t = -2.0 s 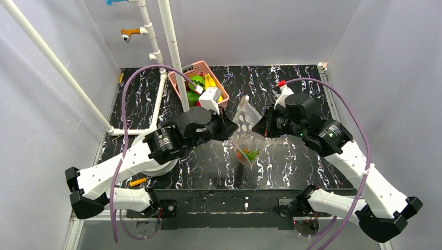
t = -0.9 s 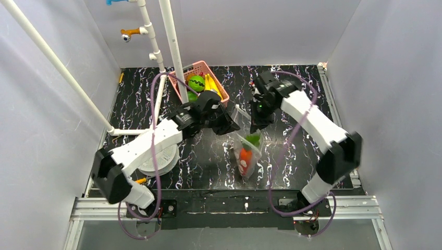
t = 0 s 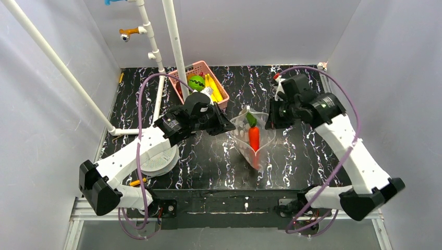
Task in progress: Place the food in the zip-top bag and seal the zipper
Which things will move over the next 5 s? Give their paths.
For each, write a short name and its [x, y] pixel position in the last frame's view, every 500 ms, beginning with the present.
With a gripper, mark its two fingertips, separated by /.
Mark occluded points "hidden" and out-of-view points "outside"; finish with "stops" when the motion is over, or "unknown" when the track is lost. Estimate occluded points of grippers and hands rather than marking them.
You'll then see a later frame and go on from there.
clear zip-top bag: [253, 137] [251, 143] [253, 138] [252, 138] [255, 139] [265, 134] [274, 134] [279, 136] [278, 139] [275, 140] [275, 141]
orange toy carrot: [254, 138] [250, 151] [248, 148] [250, 145] [254, 143] [264, 138] [274, 137] [279, 139] [278, 143] [276, 145] [276, 146]
robot's left gripper: [234, 127]/[235, 126] [244, 135]/[245, 135] [248, 129]/[249, 128] [247, 128]/[248, 128] [247, 129]/[249, 129] [239, 129]/[253, 128] [217, 103]/[239, 111] [216, 88]/[231, 100] [206, 71]/[220, 76] [204, 77]/[214, 76] [202, 74]/[211, 72]
robot's right gripper: [266, 126]/[266, 126] [258, 134]/[258, 134] [258, 128]/[266, 127] [265, 135]/[265, 135] [269, 132]/[269, 132] [275, 129]/[275, 129] [288, 128]/[288, 128] [289, 129]/[289, 129] [283, 132]/[283, 132] [279, 133]/[279, 133] [277, 134]/[277, 134]

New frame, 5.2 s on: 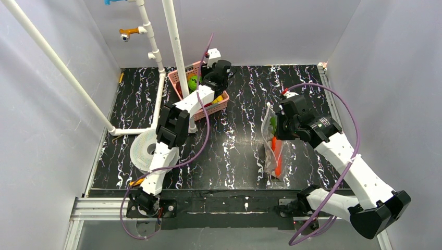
clear zip-top bag: [274, 142] [274, 142] [273, 141] [267, 136] [256, 134] [246, 139] [241, 140] [237, 141] stops
orange toy carrot: [276, 146] [276, 147] [276, 147] [269, 142] [255, 140] [243, 145] [238, 146] [234, 148] [237, 150] [236, 151] [233, 149]
yellow banana bunch: [214, 89] [214, 89] [215, 84] [223, 87] [236, 103] [247, 114] [252, 109] [255, 108] [249, 114] [237, 112] [232, 107]
small green toy watermelon: [195, 83] [195, 83] hidden hidden [209, 93] hidden hidden hidden hidden hidden hidden
robot's left gripper: [202, 74]/[210, 72] [203, 76]/[208, 75] [204, 71]/[209, 71] [218, 57]/[224, 56] [242, 86]/[244, 85] [245, 85]/[246, 84] [246, 79]/[248, 80] [248, 78]/[250, 80] [241, 85]/[243, 88] [216, 80]/[220, 80] [222, 75]/[227, 75]
robot's right gripper: [277, 134]/[277, 134] [276, 135]/[276, 135] [274, 134]/[274, 134] [272, 128]/[272, 128] [260, 124]/[260, 124] [250, 121]/[250, 121] [242, 124]/[242, 124] [238, 128]/[238, 128] [240, 128]/[240, 128] [237, 129]/[237, 129] [236, 125]/[236, 125]

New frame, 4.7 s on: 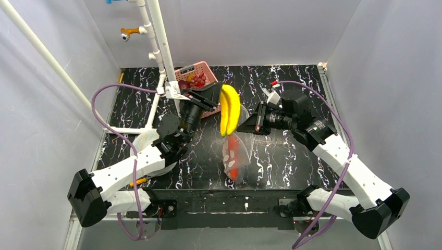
clear zip-top bag: [237, 144] [238, 138] [234, 148] [236, 149] [233, 150] [230, 147] [229, 138] [247, 136] [243, 141] stops
orange toy carrot: [233, 152] [233, 146] [228, 156] [231, 157] [231, 159] [229, 154] [229, 151] [250, 142] [244, 148] stops
yellow banana bunch: [230, 109] [234, 105] [251, 110] [247, 112] [239, 114] [234, 116] [228, 122] [230, 128] [233, 133] [232, 138] [233, 140]
robot's left gripper: [217, 82]/[221, 81] [223, 73]/[227, 74] [248, 79]/[250, 83] [245, 76]/[247, 81] [242, 83]/[244, 88] [233, 86]/[236, 89] [225, 89]/[230, 91] [226, 96]/[232, 98] [227, 100]/[233, 101] [213, 106]/[237, 113] [201, 120]/[225, 124]
robot's right gripper: [237, 128]/[237, 128] [236, 126]/[236, 126] [232, 132]/[232, 132] [233, 133]/[234, 133] [232, 129]/[232, 129] [235, 126]/[235, 126] [234, 120]/[234, 120] [240, 114]/[240, 114] [239, 116]/[239, 116] [239, 118]/[239, 118] [237, 121]/[237, 121]

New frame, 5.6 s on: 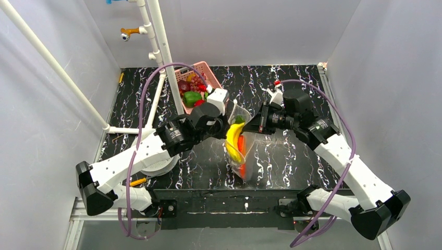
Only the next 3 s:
clear zip-top bag: [241, 140] [244, 136] [247, 133] [257, 133] [267, 134] [274, 135] [274, 136]
orange toy carrot: [241, 147] [237, 151] [241, 147] [252, 144] [265, 141] [272, 140] [272, 141]
yellow banana bunch: [235, 142] [240, 152] [244, 148] [255, 149] [267, 150] [275, 152] [276, 153]
robot's left gripper: [228, 125]/[230, 125] [236, 125]/[238, 126] [240, 122]/[241, 122] [229, 121]/[245, 123] [225, 98]/[247, 103] [214, 93]/[233, 100] [200, 88]/[218, 92]
robot's right gripper: [243, 128]/[243, 128] [251, 134]/[251, 134] [257, 128]/[257, 128] [267, 132]/[267, 132] [282, 130]/[282, 130] [285, 129]/[285, 129] [278, 129]/[278, 129]

